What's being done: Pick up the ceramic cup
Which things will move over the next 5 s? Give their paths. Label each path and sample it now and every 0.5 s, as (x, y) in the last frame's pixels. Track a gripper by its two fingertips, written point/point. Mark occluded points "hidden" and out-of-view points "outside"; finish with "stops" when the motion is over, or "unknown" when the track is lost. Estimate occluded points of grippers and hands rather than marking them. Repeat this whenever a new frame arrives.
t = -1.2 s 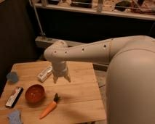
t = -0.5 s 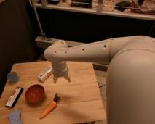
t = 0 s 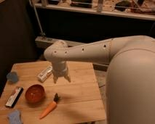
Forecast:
robot's right gripper: (55, 81)/(70, 80) (55, 81)/(70, 80) (55, 81)/(70, 80) (50, 78)/(65, 75) (37, 68)/(53, 65) (25, 61)/(41, 58) (10, 59)/(28, 56) (4, 61)/(22, 59) (4, 65)/(21, 62) (6, 69)/(22, 66) (7, 74)/(22, 70)

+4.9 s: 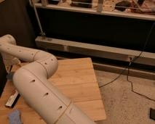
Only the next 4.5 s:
blue-gray ceramic cup: (13, 77) (13, 77) (13, 77) (13, 78) (15, 77) (19, 73) (21, 69) (23, 69) stops
robot's right gripper: (7, 73)/(22, 69) (8, 77)/(22, 72) (9, 78)/(23, 73) (13, 77)/(20, 75) (19, 75)/(20, 74) (23, 68)/(24, 68) (26, 67)/(27, 66) (27, 67)/(28, 66) stops

